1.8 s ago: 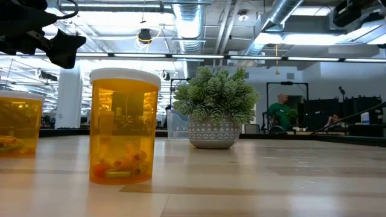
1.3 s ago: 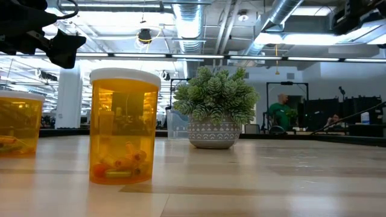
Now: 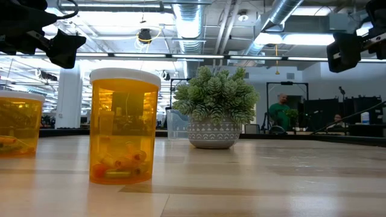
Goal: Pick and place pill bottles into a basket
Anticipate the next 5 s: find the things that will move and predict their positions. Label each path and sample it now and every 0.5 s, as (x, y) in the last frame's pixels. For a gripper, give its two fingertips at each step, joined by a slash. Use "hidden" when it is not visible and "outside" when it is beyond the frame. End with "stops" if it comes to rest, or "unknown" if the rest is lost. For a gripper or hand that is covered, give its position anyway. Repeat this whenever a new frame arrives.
robot's left gripper: (83, 38)/(55, 18) (83, 38)/(55, 18) (83, 38)/(55, 18) (80, 40)/(54, 10) (77, 44)/(56, 9) (90, 53)/(83, 22) (97, 60)/(94, 34) (95, 40)/(97, 21) (100, 66)/(110, 62) (93, 88)/(103, 84) (90, 103)/(97, 98)

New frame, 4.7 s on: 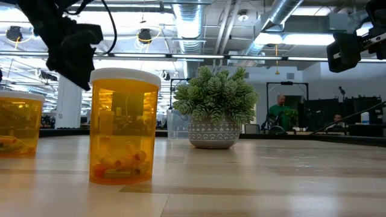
amber pill bottle: (106, 125) (106, 125) (107, 125) (109, 125) (112, 125) (123, 117) (162, 77) (177, 89) (173, 101) (174, 116) (175, 119)
robot's left gripper: (92, 91)/(101, 87) (89, 104)/(96, 101) (97, 119)/(103, 121) (110, 119)/(116, 121) (115, 119)/(120, 119) (122, 114)/(128, 113) (161, 70)/(168, 66) (178, 84)/(185, 81) (173, 96)/(180, 94) (174, 112)/(180, 111) (175, 111)/(182, 111)

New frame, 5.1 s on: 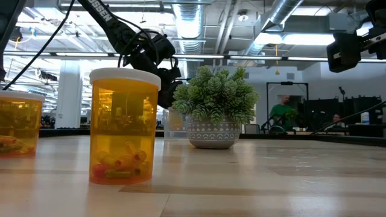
amber pill bottle: (176, 119) (173, 127) stops
amber pill bottle: (14, 124) (14, 124) (14, 124) (14, 124) (14, 124) (14, 124) (14, 124) (19, 125) (26, 125) (85, 83) hidden
robot's left gripper: (176, 110)/(183, 110) (177, 108)/(185, 108) (179, 62)/(184, 55) (106, 62)/(100, 56) (49, 73)/(18, 62) (15, 78)/outside (5, 134)/outside (42, 136)/outside (62, 128)/(22, 126) (95, 115)/(80, 112) (199, 28)/(203, 21)

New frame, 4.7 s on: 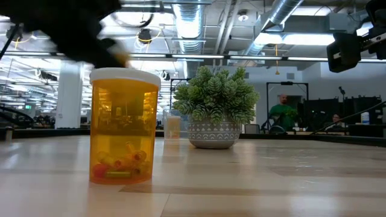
robot's left gripper: (142, 79)/(134, 73) (204, 30)/(210, 23) (212, 74)/(219, 68) (203, 94)/(210, 92) (202, 102)/(209, 101) (204, 113)/(211, 113) (205, 114)/(213, 114) (203, 115)/(212, 114) (209, 100)/(218, 99) (206, 55)/(214, 50) (206, 63)/(208, 56)

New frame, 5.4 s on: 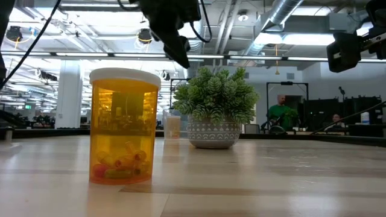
amber pill bottle: (123, 126) (123, 126) (123, 126) (123, 126) (130, 126) (147, 127) (157, 93) (167, 60) (177, 27) (176, 61) (176, 81)
robot's left gripper: (190, 66)/(186, 55) (160, 65)/(146, 53) (132, 34)/(97, 11) (135, 22)/outside (122, 128)/(87, 134) (177, 124)/(185, 121) (183, 125)/(193, 124) (222, 65)/(234, 60) (188, 26)/(194, 26) (183, 57)/(190, 57) (180, 70)/(188, 69)

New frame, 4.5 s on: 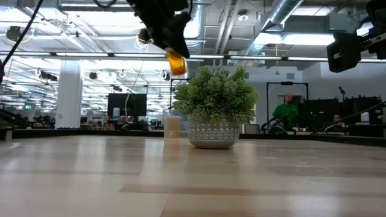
amber pill bottle: (176, 61) (176, 81) (177, 101) (175, 119) (175, 125) stops
robot's left gripper: (183, 57)/(190, 57) (180, 70)/(188, 69) (183, 97)/(190, 96) (181, 117)/(189, 116) (180, 118)/(188, 118) (184, 111)/(194, 110) (173, 65)/(182, 61) (147, 55)/(152, 51) (120, 44)/(117, 31) (111, 30)/(102, 12) (102, 22)/(90, 2)

